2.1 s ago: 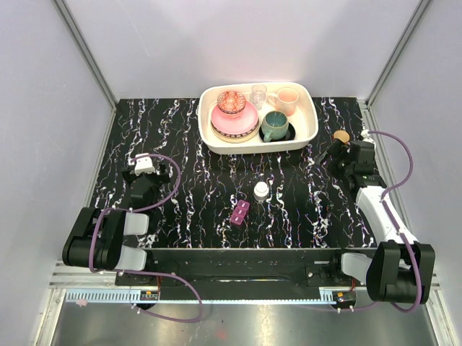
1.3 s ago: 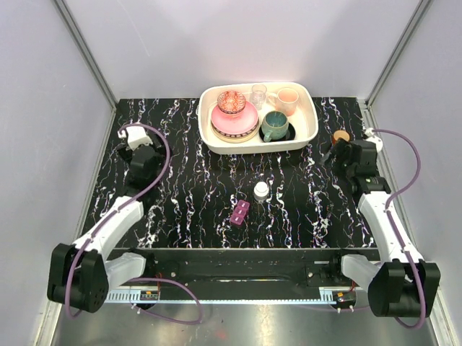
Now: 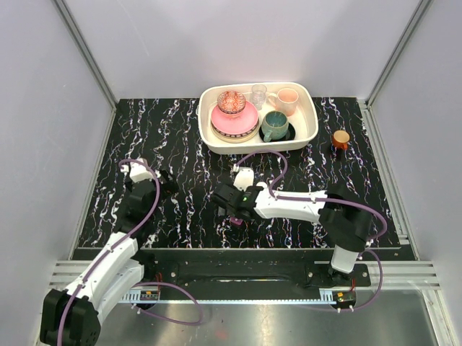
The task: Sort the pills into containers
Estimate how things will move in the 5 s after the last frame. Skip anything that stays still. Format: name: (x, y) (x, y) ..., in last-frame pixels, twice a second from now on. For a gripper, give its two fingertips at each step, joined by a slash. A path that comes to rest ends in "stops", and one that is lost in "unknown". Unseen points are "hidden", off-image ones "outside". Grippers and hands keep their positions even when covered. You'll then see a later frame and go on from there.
pink pill organizer: (240, 212) (240, 212) (240, 212) (241, 213) (243, 217) (243, 222) (243, 222) (243, 222) hidden hidden (241, 212)
left gripper: (162, 172)/(178, 189) (165, 173)/(180, 190) (168, 175)/(181, 192) (168, 175)/(181, 192) (168, 175)/(181, 192) (169, 175)/(183, 192) (169, 175)/(183, 192) (169, 175)/(183, 192) (169, 175)/(183, 192) (175, 175)/(184, 193) (196, 176)/(192, 193)
right gripper: (220, 215)/(222, 197) (225, 209)/(221, 195) (240, 204)/(231, 193) (243, 206)/(235, 197) (248, 212)/(239, 202) (255, 223)/(246, 210) (249, 230)/(241, 215) (241, 240)/(233, 223) (241, 240)/(234, 225) (243, 237)/(238, 224) (250, 235)/(243, 220)

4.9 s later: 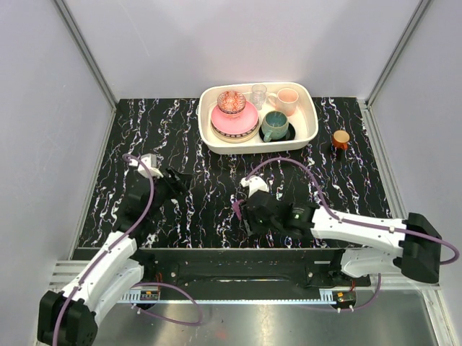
left gripper: (192, 175)/(188, 193) (224, 184)/(218, 196) (245, 202)/(242, 208) (248, 203)/(246, 207) (248, 203)/(247, 207) (247, 206)/(245, 209) (243, 210)/(242, 213) (244, 211)/(243, 215) (244, 210)/(243, 215) (243, 209)/(242, 216) (236, 204)/(235, 216)
right gripper: (249, 234)/(243, 220) (253, 237)/(245, 219) (255, 237)/(247, 219) (256, 234)/(251, 218) (255, 226)/(255, 218) (264, 219)/(265, 214) (273, 233)/(267, 213) (281, 232)/(274, 214) (281, 234)/(277, 215) (274, 229)/(273, 207) (268, 204)/(271, 184)

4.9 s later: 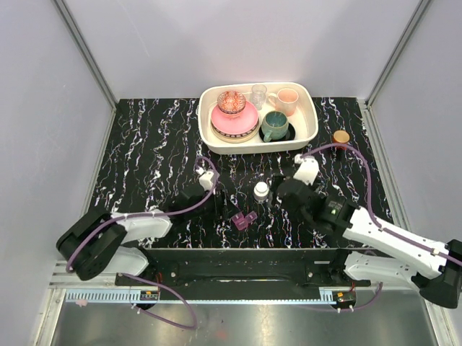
white pill bottle: (261, 191) (261, 191) (261, 191) (261, 191) (256, 196) (248, 205) (245, 209) (246, 210) (246, 209) (244, 202) (243, 200)
left gripper: (237, 204)/(236, 216) (227, 204)/(225, 220) (224, 205)/(222, 221) (221, 206)/(218, 222) (225, 205)/(225, 224) (232, 204)/(239, 226) (238, 207)/(245, 225) (238, 209)/(247, 223) (239, 208)/(249, 222) (236, 202)/(250, 215) (235, 201)/(250, 214)
right gripper: (270, 205)/(272, 183) (255, 198)/(264, 187) (255, 198)/(264, 188) (255, 197)/(265, 189) (251, 199)/(260, 193) (243, 202)/(251, 198) (240, 206)/(247, 201) (240, 207)/(247, 201) (244, 201)/(249, 198) (252, 193)/(245, 182) (252, 194)/(242, 183)

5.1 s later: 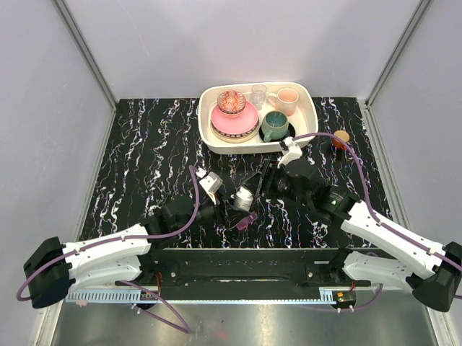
white pill bottle: (243, 200) (243, 200) (243, 200) (242, 211) (240, 226) (238, 213) (239, 204) (240, 203) (240, 202) (240, 211) (241, 220)
left gripper: (235, 201)/(250, 214) (235, 201)/(250, 214) (235, 201)/(250, 214) (235, 210)/(248, 225) (233, 223)/(244, 242) (232, 212)/(243, 230) (232, 204)/(245, 219) (232, 202)/(246, 216) (233, 202)/(246, 216) (234, 209)/(246, 226) (235, 216)/(246, 236)
right gripper: (252, 195)/(242, 184) (252, 196)/(241, 186) (252, 198)/(240, 187) (245, 206)/(238, 199) (239, 219)/(240, 210) (244, 203)/(242, 194) (247, 196)/(239, 187) (247, 198)/(237, 187) (247, 199)/(236, 188) (243, 206)/(238, 195) (239, 214)/(239, 203)

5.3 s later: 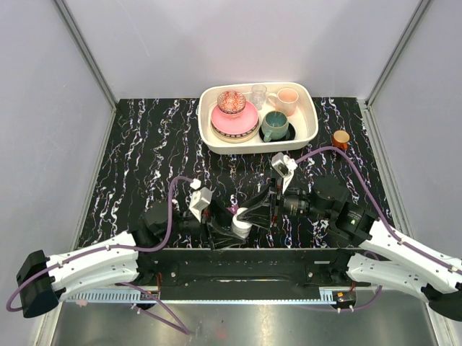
white pill bottle: (241, 224) (241, 222) (237, 203) (237, 199) (237, 200) (237, 200) (238, 203) (242, 214) (243, 218) (244, 224) (244, 228)
left gripper: (235, 220)/(245, 241) (235, 219)/(246, 238) (230, 202)/(244, 218) (229, 199)/(244, 213) (230, 199)/(244, 213) (230, 199)/(244, 213) (231, 202)/(245, 217) (236, 212)/(248, 230) (237, 215)/(248, 236) (238, 220)/(248, 242) (239, 222)/(248, 245)
right gripper: (238, 218)/(240, 207) (235, 212)/(238, 203) (243, 196)/(236, 186) (244, 196)/(234, 185) (243, 199)/(232, 188) (244, 199)/(233, 189) (243, 201)/(235, 191) (237, 208)/(241, 198) (238, 213)/(243, 202) (241, 221)/(245, 207) (242, 224)/(244, 209)

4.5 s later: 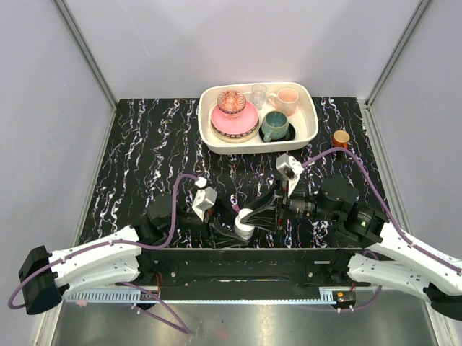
white pill bottle: (244, 225) (244, 228) (244, 230) (244, 230) (238, 204) (236, 199) (235, 198) (234, 198) (233, 201) (234, 205) (235, 216)
left gripper: (238, 220)/(248, 243) (239, 222)/(248, 245) (239, 224)/(247, 247) (239, 224)/(246, 246) (232, 202)/(245, 219) (229, 198)/(243, 212) (228, 197)/(243, 211) (227, 198)/(242, 212) (226, 200)/(241, 214) (227, 203)/(241, 220) (228, 213)/(241, 234)
right gripper: (241, 221)/(245, 207) (242, 224)/(244, 209) (242, 225)/(244, 208) (244, 220)/(243, 199) (254, 196)/(244, 178) (244, 200)/(234, 185) (240, 202)/(230, 188) (240, 202)/(229, 188) (238, 200)/(231, 189) (233, 197)/(237, 191) (234, 211)/(241, 199)

